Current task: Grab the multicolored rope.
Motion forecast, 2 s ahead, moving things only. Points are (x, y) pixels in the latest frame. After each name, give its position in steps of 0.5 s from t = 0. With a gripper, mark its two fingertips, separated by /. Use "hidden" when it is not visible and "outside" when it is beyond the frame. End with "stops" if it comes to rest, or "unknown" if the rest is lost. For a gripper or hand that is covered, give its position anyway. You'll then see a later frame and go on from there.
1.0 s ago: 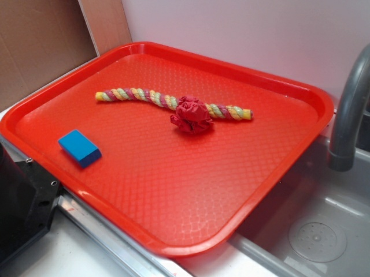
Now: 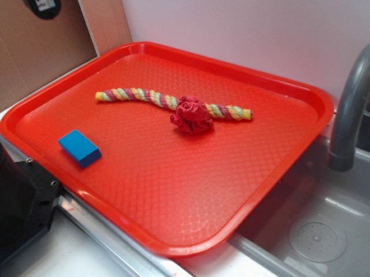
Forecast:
robot's right gripper: outside/(52, 12) (92, 19)/(84, 41) (131, 56)/(107, 77) (145, 92)/(125, 111) (142, 96)/(132, 107)

